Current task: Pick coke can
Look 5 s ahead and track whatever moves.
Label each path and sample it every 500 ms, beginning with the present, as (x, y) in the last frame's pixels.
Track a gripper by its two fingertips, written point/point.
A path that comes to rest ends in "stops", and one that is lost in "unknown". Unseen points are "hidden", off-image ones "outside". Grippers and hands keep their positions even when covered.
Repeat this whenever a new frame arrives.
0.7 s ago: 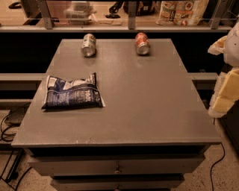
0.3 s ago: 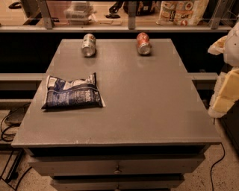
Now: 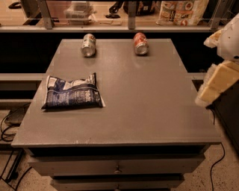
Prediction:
robot gripper: (199, 103)/(206, 43) (189, 92)/(203, 35) (177, 84)/(195, 34) (162, 79)/(185, 37) (148, 73)/(175, 39) (145, 68)/(172, 40) (141, 63)/(170, 40) (138, 59)/(167, 40) (138, 56)/(166, 40) (135, 54)/(162, 40) (131, 52)/(157, 41)

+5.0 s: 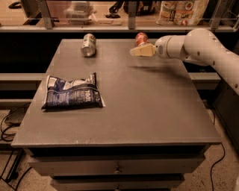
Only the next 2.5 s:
red coke can: (143, 44) (143, 44) (142, 43) (142, 41) (141, 33) (139, 25)
robot gripper: (131, 52)/(157, 41) (130, 51)/(155, 40) (133, 48)/(150, 40) (136, 46)/(147, 40) (135, 39)/(146, 32) (134, 32)/(145, 25)

